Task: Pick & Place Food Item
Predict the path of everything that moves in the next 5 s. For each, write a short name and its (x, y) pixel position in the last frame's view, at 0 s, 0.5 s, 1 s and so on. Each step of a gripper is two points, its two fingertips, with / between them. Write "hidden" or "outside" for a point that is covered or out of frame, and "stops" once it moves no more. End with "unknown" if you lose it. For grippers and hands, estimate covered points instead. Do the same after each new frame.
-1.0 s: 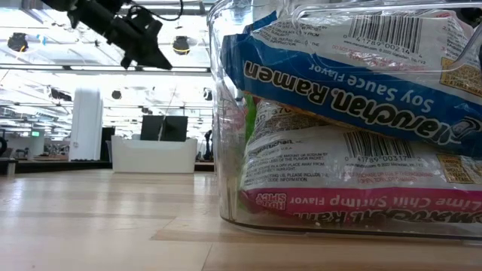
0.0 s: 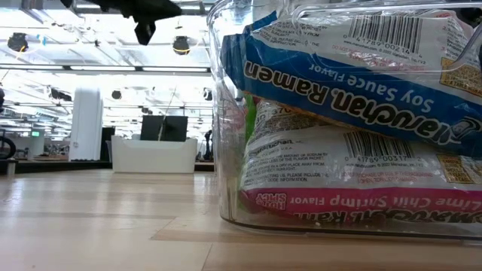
robot's left gripper: (182, 15)/(182, 15) outside outside outside outside outside outside outside outside (136, 47)/(136, 47) (138, 67)/(138, 67)

